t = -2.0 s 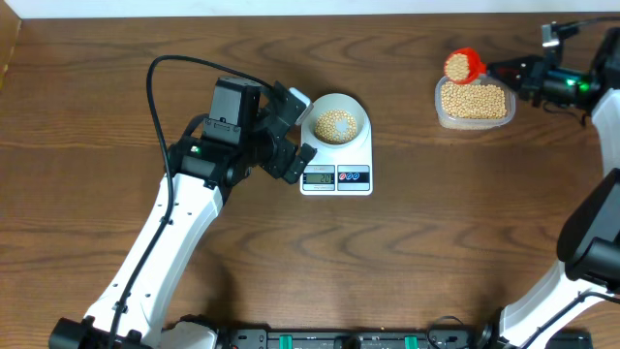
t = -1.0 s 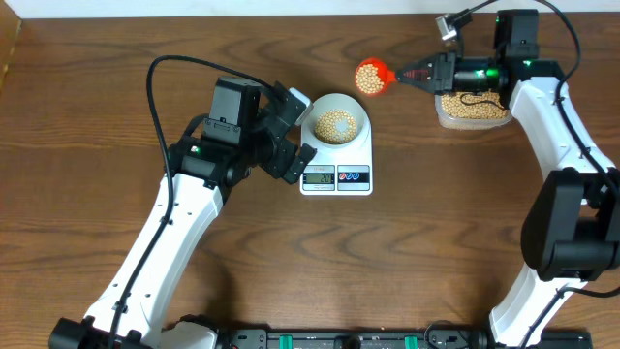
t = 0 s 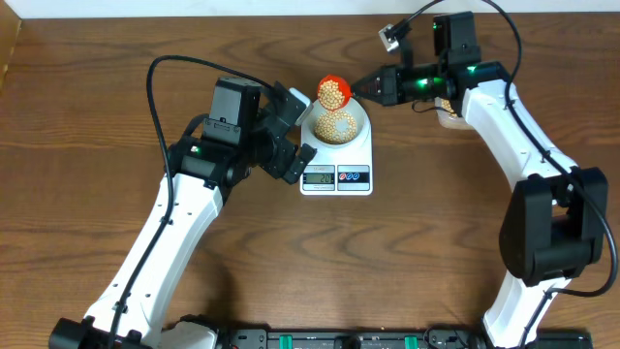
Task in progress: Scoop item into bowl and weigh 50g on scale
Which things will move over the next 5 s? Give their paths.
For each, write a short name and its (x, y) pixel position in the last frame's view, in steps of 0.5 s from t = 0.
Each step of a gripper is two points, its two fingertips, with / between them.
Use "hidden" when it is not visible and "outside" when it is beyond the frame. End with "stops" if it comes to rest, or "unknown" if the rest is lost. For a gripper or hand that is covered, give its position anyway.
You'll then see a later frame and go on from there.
red measuring scoop: (336, 92) (336, 97) (336, 101) (338, 103) (340, 105) (341, 103) (341, 99) (341, 99) (342, 100) (342, 101) (355, 76)
robot's right gripper: (353, 89)/(353, 89) (343, 97)/(343, 97) (349, 101)/(349, 101) (351, 102)/(351, 102) (346, 106)/(346, 106) (348, 99)/(348, 99) (345, 101)/(345, 101) (346, 101)/(346, 101) (346, 102)/(346, 102) (346, 103)/(346, 103) (364, 77)/(364, 77)

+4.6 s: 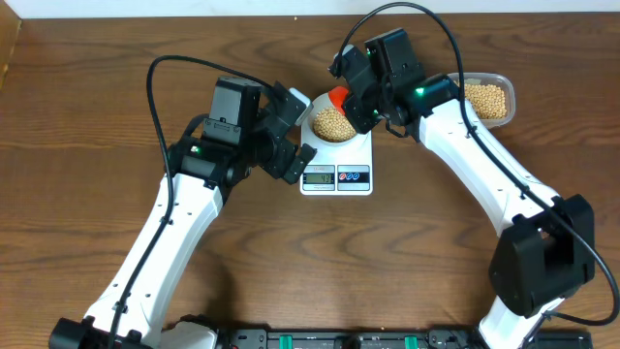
red measuring scoop: (342, 101) (379, 71) (464, 56) hidden hidden (489, 103) (477, 98) (488, 101) (481, 99) (473, 95) (469, 95)
robot's right gripper: (346, 103)/(346, 103) (391, 67)/(391, 67) (465, 69)/(465, 69) (475, 90)/(475, 90) (484, 98)/(484, 98) (483, 97)/(483, 97) (474, 92)/(474, 92) (490, 94)/(490, 94) (477, 95)/(477, 95) (474, 90)/(474, 90) (471, 92)/(471, 92)

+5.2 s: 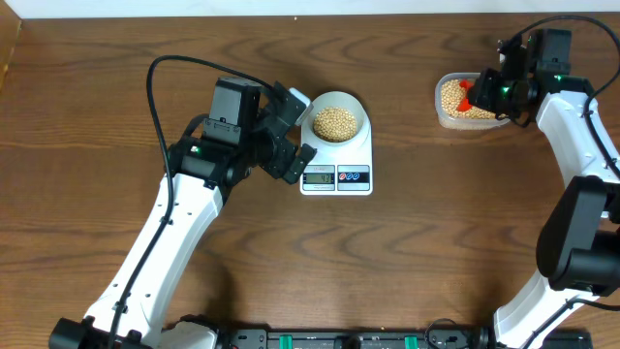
red measuring scoop: (467, 96) (466, 98) (466, 98) (469, 97) (472, 94) (472, 91) (467, 88) (462, 81) (438, 73) (402, 67) (379, 79)
robot's right gripper: (469, 92)/(469, 92) (464, 101)/(464, 101) (464, 100)/(464, 100) (470, 99)/(470, 99) (480, 98)/(480, 98) (481, 95)/(481, 95) (478, 94)/(478, 94) (475, 85)/(475, 85) (463, 79)/(463, 79) (415, 74)/(415, 74) (388, 82)/(388, 82)

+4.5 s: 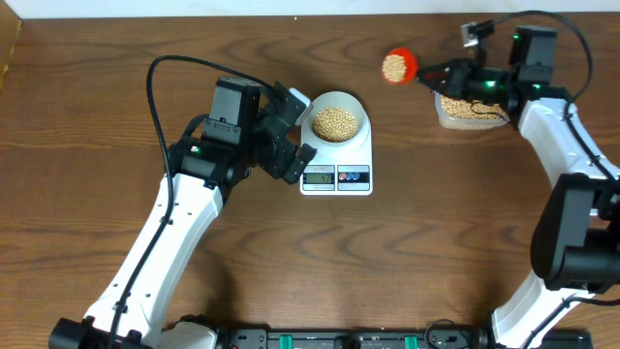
red measuring scoop: (402, 67) (379, 79) (357, 91) (343, 100) (344, 104) stops
robot's right gripper: (415, 74)/(415, 74) (388, 82)/(388, 82) (363, 93)/(363, 93) (356, 103)/(356, 103) (356, 106)/(356, 106) stops

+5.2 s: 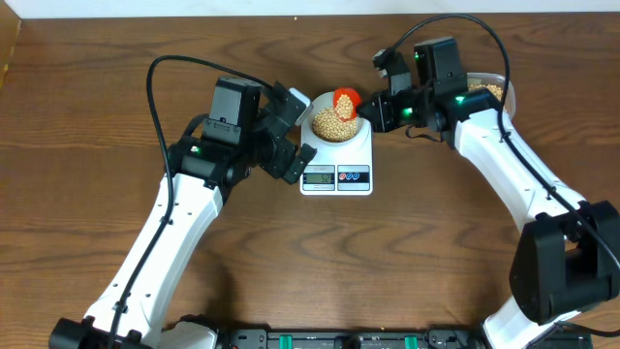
red measuring scoop: (349, 105) (349, 105) (349, 105) (354, 99) (402, 76) (469, 71) (472, 81) (480, 89) (492, 87) (501, 86) (511, 85)
robot's right gripper: (358, 109)/(358, 109) (359, 109)/(359, 109) (359, 109)/(359, 109) (366, 102)/(366, 102) (422, 79)/(422, 79) (485, 80)/(485, 80) (494, 90)/(494, 90) (481, 97)/(481, 97) (494, 86)/(494, 86) (504, 92)/(504, 92) (508, 95)/(508, 95)

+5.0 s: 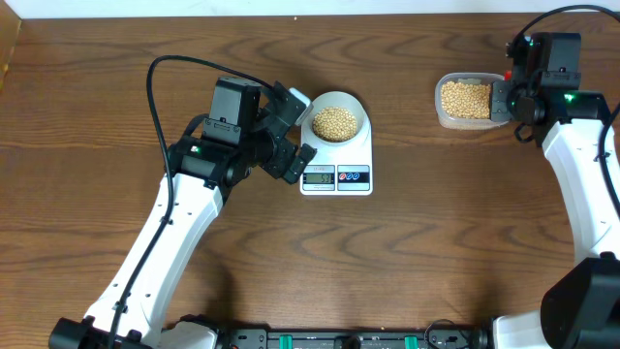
red measuring scoop: (511, 85) (488, 72) (450, 63) (404, 72) (374, 88) (350, 104) (346, 109) (346, 109) (347, 111) (343, 114) (338, 115)
robot's right gripper: (508, 95)/(508, 95) (509, 93)/(509, 93) (450, 70)/(450, 70) (395, 81)/(395, 81) (363, 102)/(363, 102) (354, 112)/(354, 112) (349, 117)/(349, 117) (349, 118)/(349, 118) (350, 122)/(350, 122) (346, 125)/(346, 125) (341, 130)/(341, 130)

